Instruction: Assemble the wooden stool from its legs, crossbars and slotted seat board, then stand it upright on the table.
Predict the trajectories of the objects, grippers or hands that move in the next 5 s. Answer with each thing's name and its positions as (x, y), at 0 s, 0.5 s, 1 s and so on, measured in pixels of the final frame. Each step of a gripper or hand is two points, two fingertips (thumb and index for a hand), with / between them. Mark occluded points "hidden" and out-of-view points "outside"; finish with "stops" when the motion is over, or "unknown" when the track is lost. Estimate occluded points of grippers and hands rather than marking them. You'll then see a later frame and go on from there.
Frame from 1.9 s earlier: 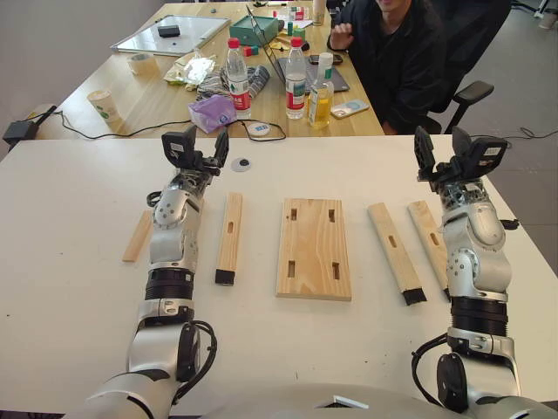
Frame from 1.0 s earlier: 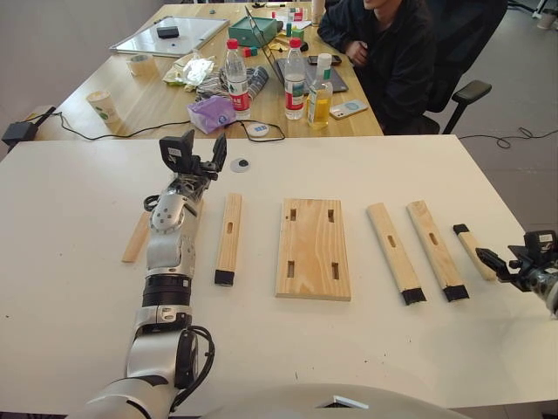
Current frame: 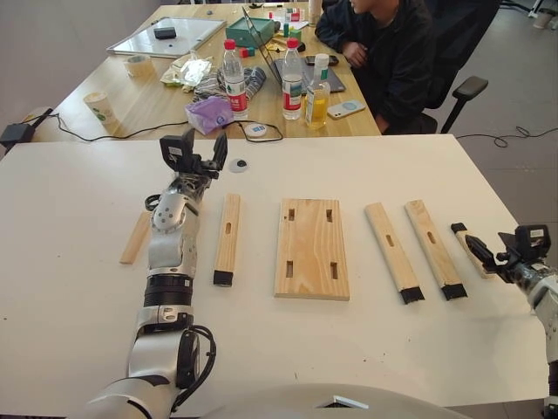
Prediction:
short wooden crossbar with black tip: (475, 252) (475, 252) (475, 252) (439, 236) (379, 211) (320, 186) (296, 177) (297, 179) (297, 176) (266, 167) (225, 185)
left gripper: (194, 128)/(224, 132) (194, 128)/(224, 132) (194, 128)/(224, 132) (214, 135)/(240, 144) (248, 147)/(265, 164) (283, 159)/(291, 184) (297, 170)/(302, 188) (300, 175)/(306, 185) (300, 173)/(306, 182) (267, 167)/(275, 173) (226, 185)/(236, 185)
right gripper: (466, 236)/(499, 233) (466, 256)/(494, 254) (469, 263)/(490, 261) (437, 242)/(452, 242) (381, 208)/(392, 210) (325, 174)/(333, 178) (302, 163)/(308, 167) (304, 165)/(309, 170) (301, 157)/(316, 171) (356, 108)/(367, 136) (447, 135)/(446, 163)
hand on the left: (366, 52)/(364, 63) (322, 50)/(316, 49) (305, 51)/(298, 44) stops
hand on the right: (385, 130)/(381, 134) (388, 133)/(384, 136) (388, 134)/(383, 137) (388, 134)/(383, 137) (388, 133)/(384, 136) (389, 132)/(385, 136) (390, 132)/(385, 135) (381, 92)/(374, 93) (325, 60)/(316, 62) (312, 55)/(303, 59) (313, 57)/(303, 60)

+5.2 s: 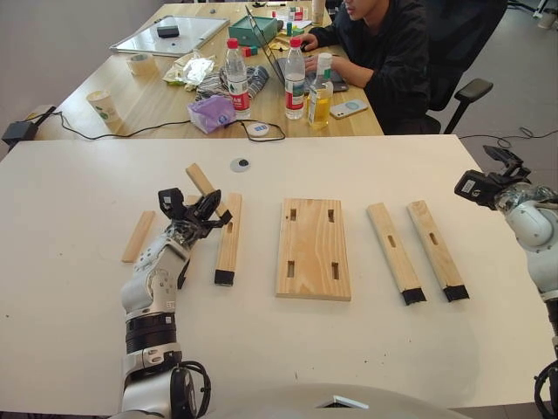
short wooden crossbar with black tip: (209, 192) (215, 203) (201, 202) (191, 205) (201, 209) (240, 219) (260, 226) (261, 226) (260, 226) (258, 227) (249, 227)
slotted wooden leg with black tip: (229, 238) (231, 239) (216, 239) (200, 238) (204, 240) (236, 246) (253, 250) (253, 250) (252, 250) (250, 251) (247, 251)
slotted wooden seat board: (314, 250) (314, 250) (314, 250) (314, 250) (314, 250) (322, 252) stops
left gripper: (210, 193)/(220, 190) (216, 202)/(226, 200) (201, 202)/(210, 199) (187, 205)/(198, 201) (199, 208)/(210, 205) (239, 218)/(251, 219) (258, 224)/(270, 227) (258, 224)/(270, 227) (257, 224)/(269, 227) (255, 225)/(268, 228) (248, 226)/(265, 230)
right gripper: (483, 146)/(478, 174) (485, 158)/(478, 183) (483, 157)/(476, 182) (477, 152)/(469, 178) (451, 135)/(434, 164) (333, 127)/(333, 132) (253, 131)/(262, 123) (243, 164)/(247, 160) (256, 219)/(260, 215) (257, 222)/(261, 218) (284, 157)/(287, 154)
hand on the left: (305, 49)/(297, 42) (305, 50)/(297, 43) (305, 51)/(297, 44) (304, 55)/(296, 49) (306, 58)/(298, 52) (310, 56)/(302, 50) (315, 61)/(307, 62) (316, 67)/(308, 72) (317, 61)/(307, 65) (313, 60)/(304, 62) (310, 58)/(302, 58)
hand on the right: (313, 58)/(303, 61) (313, 58)/(303, 62) (312, 56)/(301, 59) (311, 61)/(300, 65) (313, 64)/(302, 67) (316, 59)/(305, 61) (320, 70)/(309, 74) (321, 80)/(311, 85) (319, 78)/(309, 83) (317, 79)/(306, 84) (316, 72)/(305, 77)

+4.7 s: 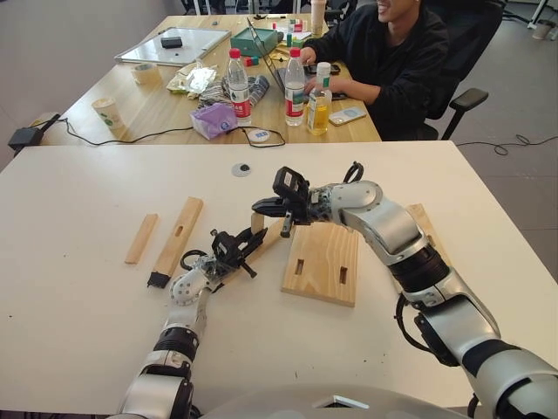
short wooden crossbar with black tip: (257, 228) (244, 226) (247, 227) (249, 224) (262, 143) (276, 90) (285, 89) (293, 89) (321, 112) (327, 190) (325, 219)
slotted wooden leg with black tip: (249, 251) (245, 251) (246, 251) (245, 248) (291, 172) (328, 120) (341, 118) (353, 116) (377, 131) (382, 195) (379, 225)
left gripper: (255, 226)/(268, 229) (244, 225)/(263, 230) (229, 248)/(244, 265) (223, 253)/(236, 271) (259, 201)/(272, 211) (288, 169)/(300, 175) (296, 171)/(309, 177) (304, 172)/(317, 178) (278, 202)/(285, 208) (262, 223)/(266, 229) (259, 226)/(263, 231)
right gripper: (252, 208)/(255, 204) (305, 124)/(309, 120) (349, 124)/(353, 120) (369, 122)/(374, 118) (361, 124)/(367, 121) (350, 122)/(356, 122) (342, 117)/(348, 119) (334, 111)/(341, 117) (346, 133)/(356, 130) (348, 210)/(357, 193) (344, 242)/(352, 220)
hand on the left: (310, 62)/(303, 64) (310, 55)/(301, 54) (310, 53)/(301, 53) (327, 51)/(319, 51) (327, 50)/(318, 51) (326, 47)/(316, 47) (337, 43)/(328, 39) (349, 38)/(340, 31) stops
hand on the right: (316, 80)/(305, 86) (316, 67)/(304, 72) (316, 67)/(306, 72) (352, 92)/(345, 101) (382, 120)/(377, 126) (387, 127)/(382, 130) (388, 127)/(382, 130) (389, 127)/(383, 130) outside (391, 132)/(385, 136) (390, 133)/(385, 137)

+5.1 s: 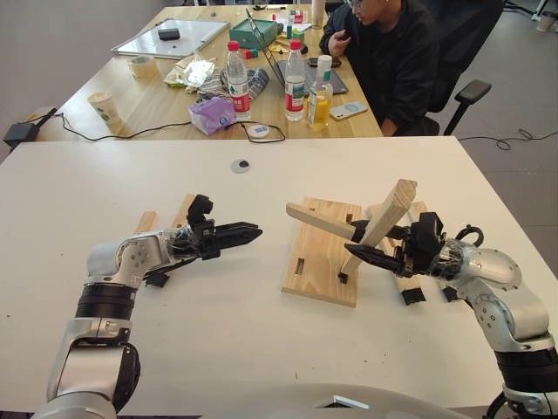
short wooden crossbar with black tip: (324, 222) (337, 225) (345, 231) (338, 238) (324, 240) (310, 240) (310, 234) (310, 228) stops
slotted wooden leg with black tip: (378, 229) (394, 235) (405, 239) (398, 238) (383, 234) (366, 230) (364, 225) (362, 220) stops
slotted wooden seat board: (323, 252) (323, 252) (327, 254) (322, 254) (314, 253) (305, 252) (304, 250) (303, 248) stops
black office chair: (443, 65) (443, 65) (443, 65) (437, 67) (436, 68) stops
right gripper: (344, 245)/(351, 223) (355, 253)/(364, 229) (364, 258)/(373, 233) (361, 262)/(362, 237) (349, 260)/(348, 236) (336, 258)/(334, 233) (335, 252)/(335, 228) (334, 246)/(336, 222) stops
hand on the left: (350, 38)/(344, 31) (350, 40)/(344, 33) (351, 40)/(345, 33) (347, 45)/(340, 38) (344, 46)/(339, 39) (344, 46)/(338, 39) (343, 46)/(337, 40) (342, 46)/(336, 40) (341, 45)/(336, 40) (333, 48)/(329, 55) (333, 53)/(327, 61)

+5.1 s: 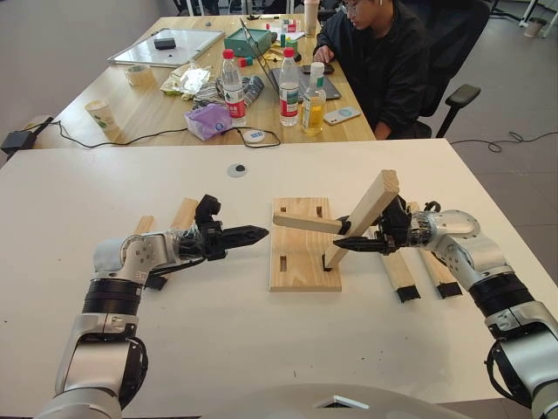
slotted wooden leg with black tip: (438, 251) (438, 251) (438, 251) (438, 251) (438, 251) (438, 251) (437, 251) (433, 251) (442, 247) (425, 194) (385, 110)
white smartphone: (342, 115) (346, 112) (348, 110) (346, 112) (346, 113) (348, 110) (348, 110) (348, 110) (352, 109) hidden hidden
left gripper: (265, 229)/(269, 233) (256, 224)/(260, 229) (248, 221)/(252, 225) (245, 221)/(250, 224) (246, 221)/(251, 225) (232, 212)/(241, 214) (206, 197)/(223, 196) (209, 198)/(226, 196) (206, 189)/(224, 188) (238, 133)/(256, 132) (293, 50)/(311, 50)
right gripper: (333, 242)/(337, 219) (386, 224)/(396, 199) (424, 147)/(437, 126) (402, 98)/(410, 89) (389, 131)/(394, 126) (439, 120)/(450, 114) (436, 229)/(458, 225) (425, 250)/(448, 248) (431, 253)/(455, 251) (411, 196)/(436, 191) (367, 107)/(392, 97)
hand on the left: (333, 54)/(327, 62) (350, 43)/(348, 52) (361, 38)/(360, 47) (356, 43)/(355, 52) (343, 49)/(340, 56) (348, 49)/(343, 55) (366, 48)/(363, 55) (367, 50)/(362, 57) (368, 47)/(363, 55) outside outside
hand on the right: (384, 136)/(378, 141) (387, 133)/(382, 138) (389, 132)/(383, 137) (387, 134)/(381, 139) (386, 135)/(380, 141) (388, 133)/(382, 138) (385, 127)/(379, 131) (370, 97)/(364, 99) (356, 96)/(362, 103) outside outside

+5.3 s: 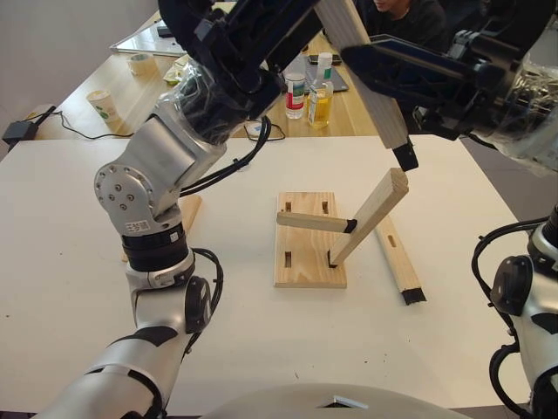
short wooden crossbar with black tip: (316, 222) (316, 222) (316, 222) (316, 222) (316, 222) (316, 220) (316, 219) (309, 219) (301, 219) (291, 222) (281, 226)
slotted wooden leg with black tip: (370, 216) (370, 216) (370, 216) (370, 216) (370, 216) (369, 215) (369, 213) (362, 214) (354, 216) (343, 220) (333, 223)
slotted wooden leg with black tip: (361, 59) (364, 63) (333, 68) (208, 100) (230, 205) (236, 212) (241, 219) (237, 215) stops
slotted wooden seat board: (309, 241) (309, 241) (309, 241) (309, 241) (309, 241) (310, 240) (310, 239) (305, 238) (300, 239) (292, 243) (283, 245)
white smartphone: hidden hidden hidden (318, 30) (370, 60) (433, 123) (496, 186) hidden hidden hidden hidden
black office chair: (441, 65) (441, 65) (441, 65) (441, 65) (440, 65) (433, 65) (427, 65) (425, 65) stops
left gripper: (327, 0)/(344, 0) (332, 0)/(343, 2) (313, 13)/(321, 18) (227, 91)/(236, 97) (243, 194)/(249, 202) (253, 204)/(257, 217) (262, 214)/(264, 233) (259, 213)/(260, 231) (257, 212)/(257, 232) (257, 216)/(256, 238) (252, 215)/(252, 237)
right gripper: (340, 53)/(366, 40) (340, 48)/(365, 38) (357, 44)/(378, 36) (426, 39)/(432, 34) (420, 33)/(426, 28) (415, 42)/(422, 37) (411, 51)/(417, 46) (410, 62)/(416, 56) (410, 71)/(416, 66) (413, 79)/(419, 74) (417, 84)/(423, 79)
hand on the left: outside outside outside (324, 30)/(312, 32) (359, 42)/(356, 51) (368, 57)/(364, 68) (377, 71)/(372, 84) outside outside outside outside
hand on the right: outside outside outside (359, 41)/(352, 48) (372, 56)/(364, 64) (430, 116)/(431, 126) (489, 176)/(498, 188) outside outside outside outside

